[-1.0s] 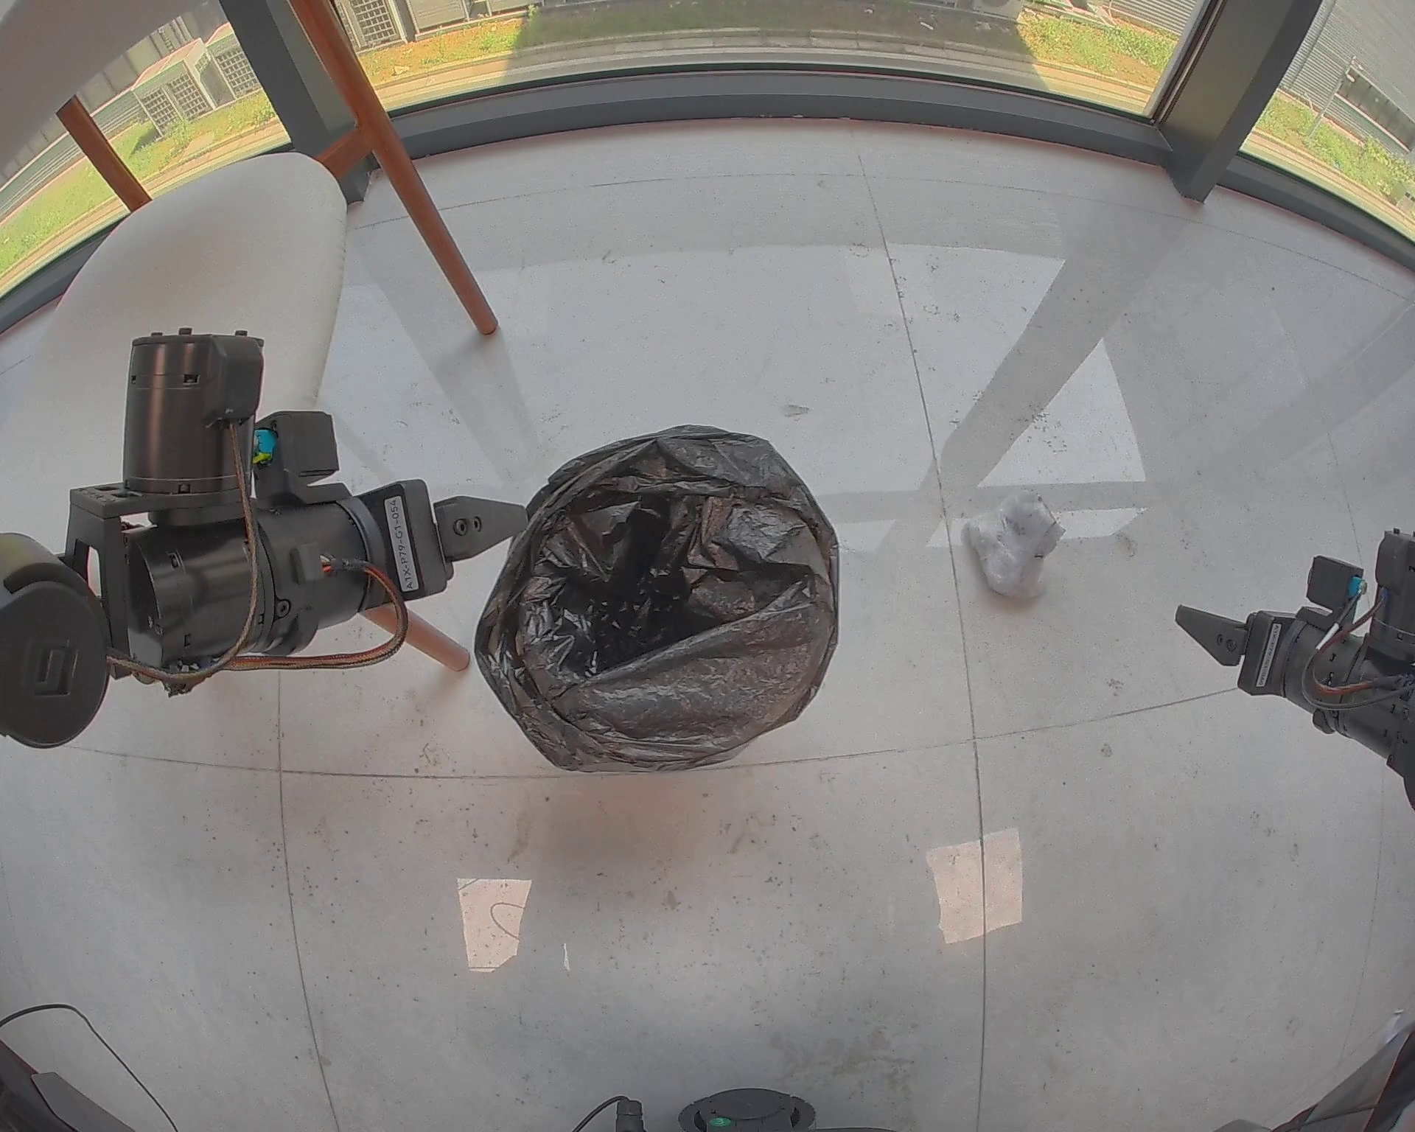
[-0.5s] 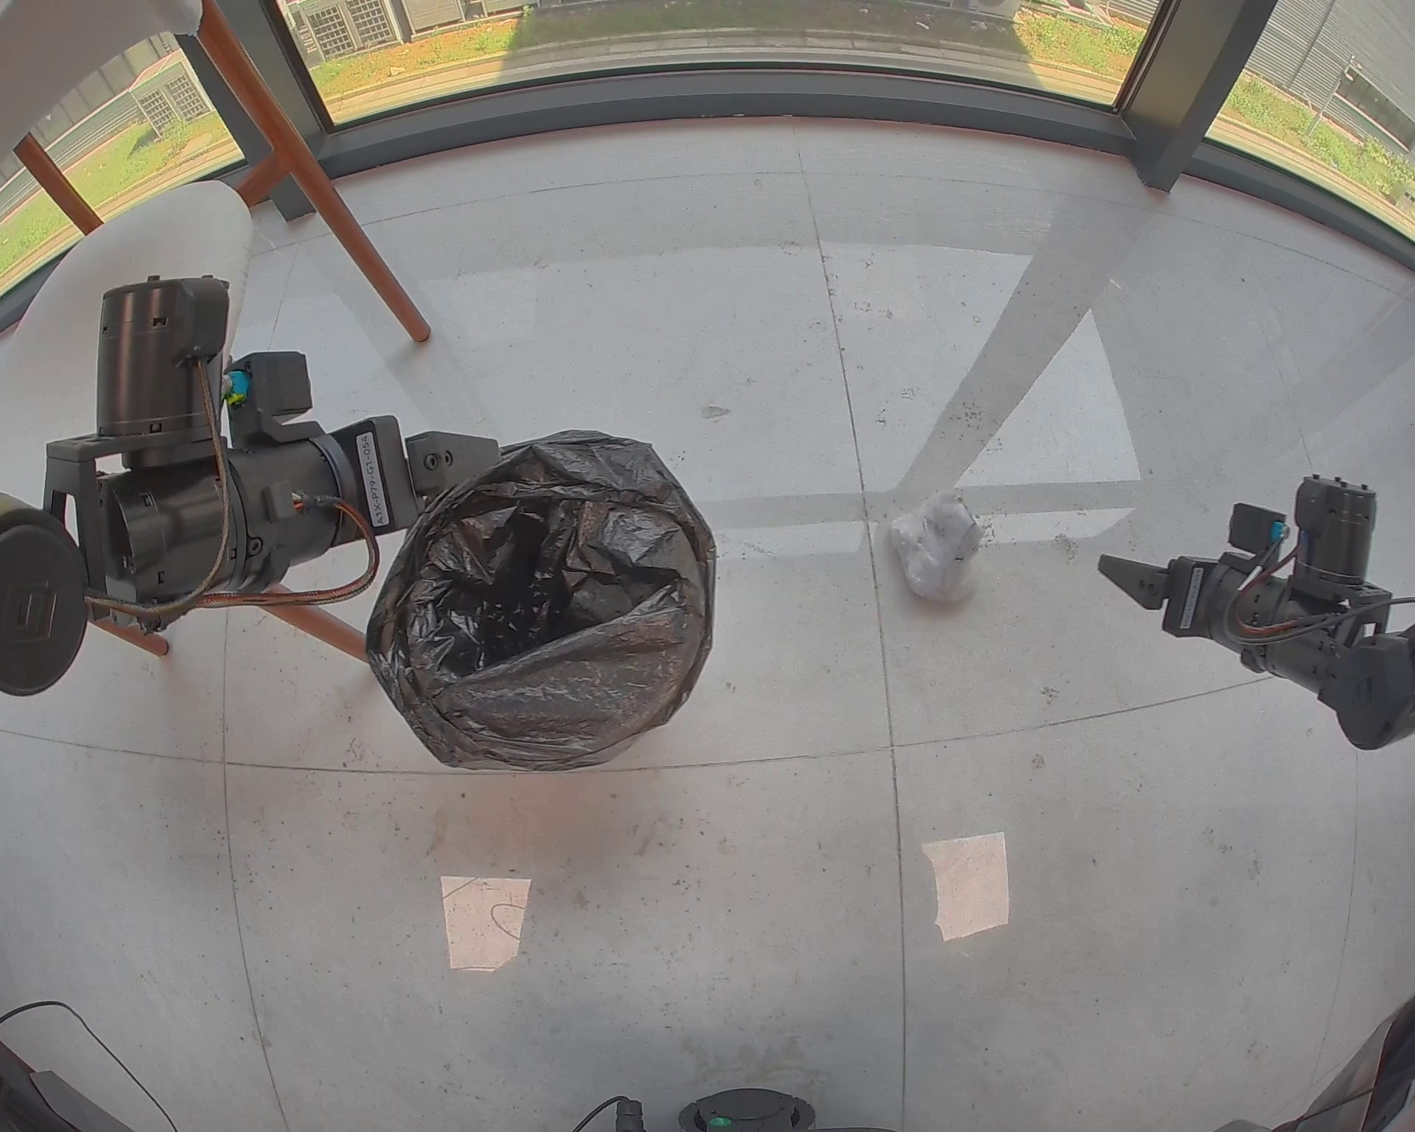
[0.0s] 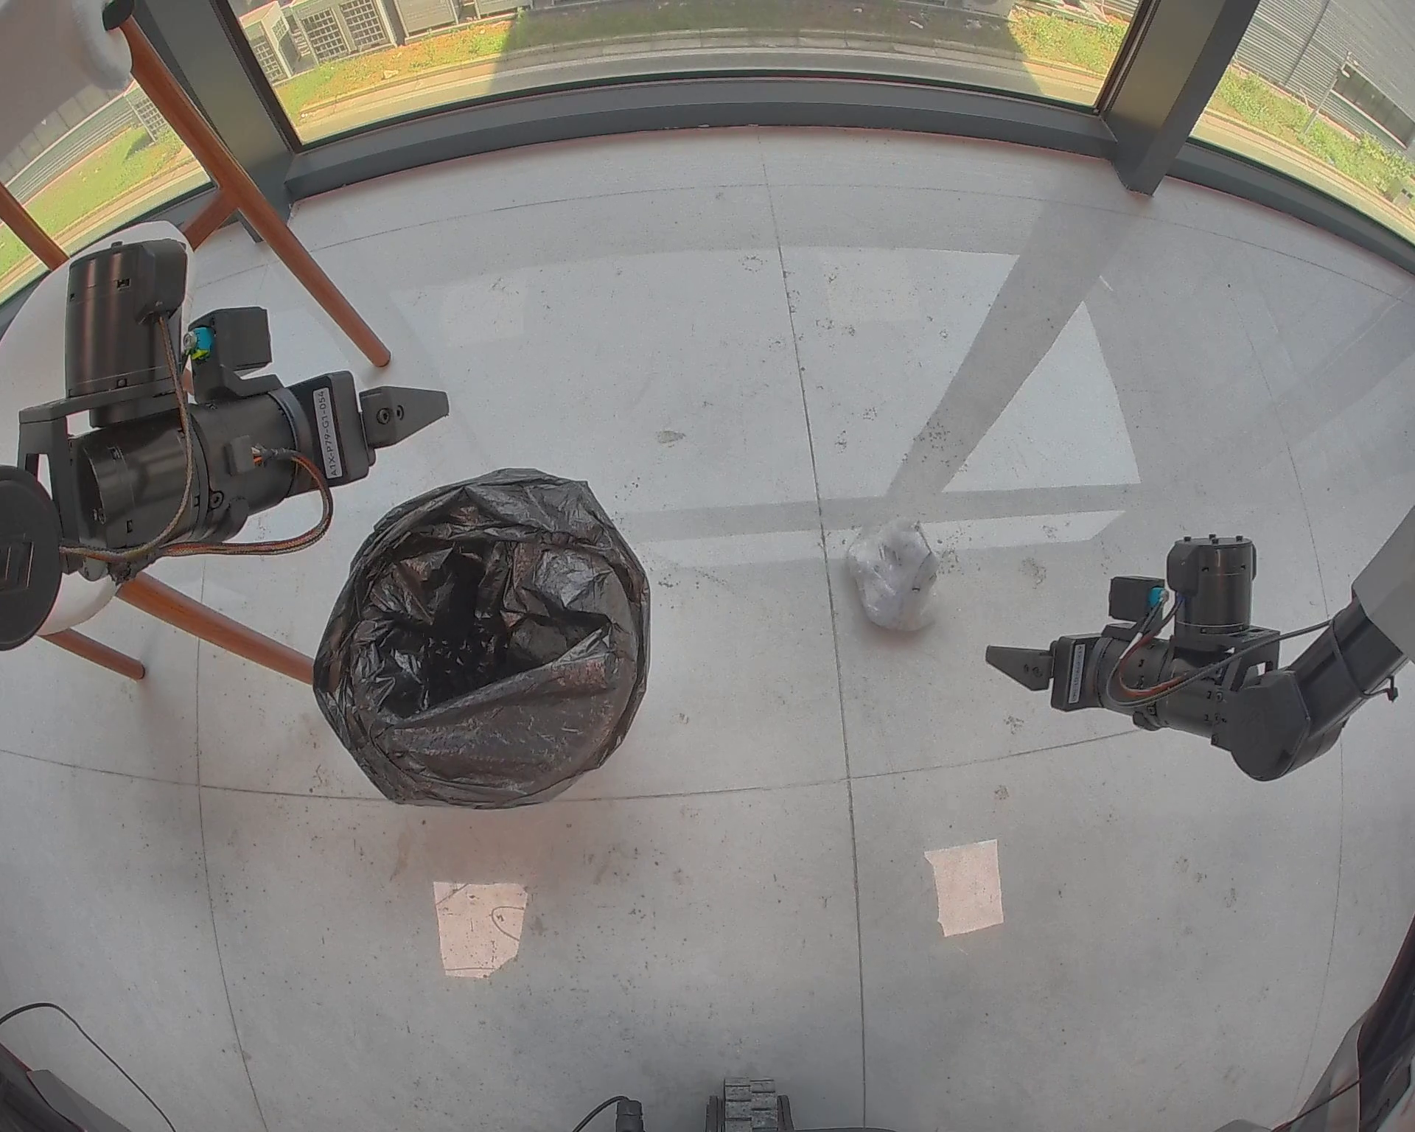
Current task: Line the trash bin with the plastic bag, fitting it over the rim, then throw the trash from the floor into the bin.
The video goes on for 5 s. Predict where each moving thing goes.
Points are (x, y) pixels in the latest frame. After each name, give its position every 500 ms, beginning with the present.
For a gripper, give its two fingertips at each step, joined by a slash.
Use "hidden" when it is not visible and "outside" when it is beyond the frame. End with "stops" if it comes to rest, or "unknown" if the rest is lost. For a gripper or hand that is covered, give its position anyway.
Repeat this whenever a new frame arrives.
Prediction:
crumpled white plastic bag: (893, 575) (895, 654) (900, 715) (900, 722) (894, 723) (887, 723) (879, 723) (817, 753) (740, 791) (730, 825) (714, 860)
robot's left gripper: (320, 434)/(437, 405) (323, 434)/(440, 405) (344, 489)/(469, 472) (329, 534)/(453, 524) (319, 535)/(444, 525) (304, 560)/(429, 559) (299, 539)/(426, 558) (291, 511)/(418, 532) (346, 504)/(477, 535) (399, 535)/(528, 592) (388, 551)/(515, 610)
robot's right gripper: (991, 658)/(1069, 652) (955, 671)/(1034, 654) (924, 703)/(1003, 683) (886, 719)/(963, 698) (912, 711)/(917, 709) (950, 628)/(956, 628) (919, 677)/(925, 675) (833, 687)/(840, 685) (761, 756)/(769, 753) (760, 788)/(777, 780) (742, 821)/(850, 769)

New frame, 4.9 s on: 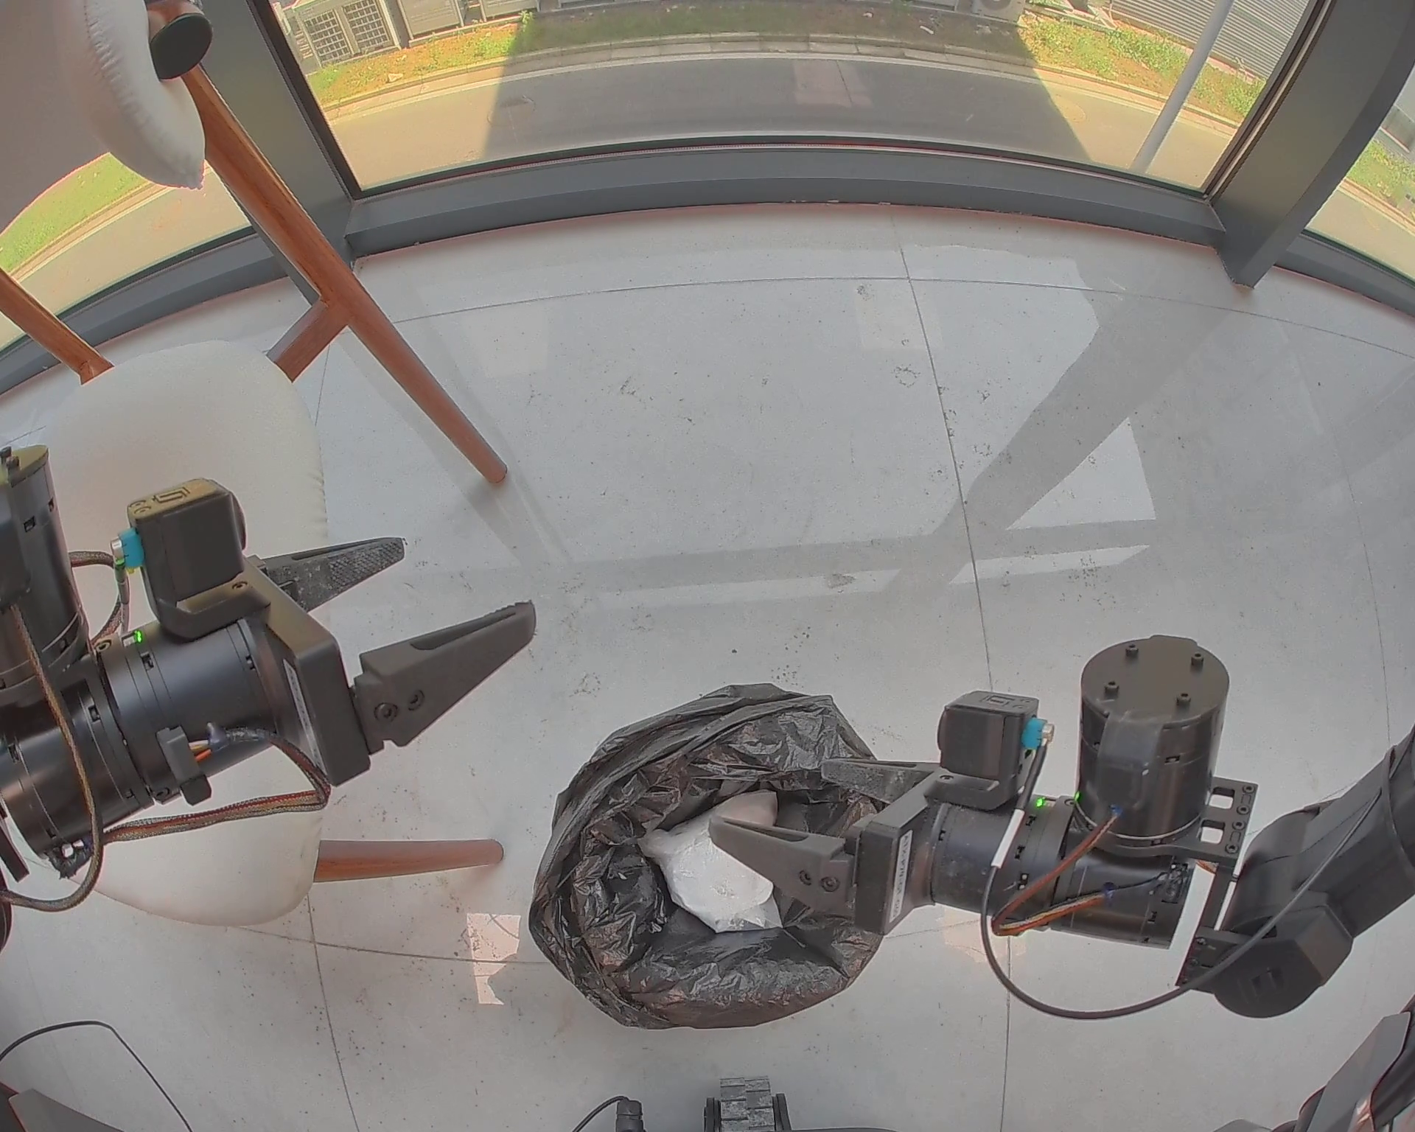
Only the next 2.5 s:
robot's left gripper: (395, 551)/(522, 610) (278, 592)/(388, 635) (105, 736)/(197, 762) (69, 882)/(157, 913) (68, 968)/(161, 1008) (73, 966)/(173, 1018)
robot's right gripper: (717, 833)/(827, 779) (990, 697)/(1073, 686) (1248, 737)/(1310, 719) (1280, 929)/(1352, 878) (1329, 943)/(1404, 897) (1337, 944)/(1410, 896)

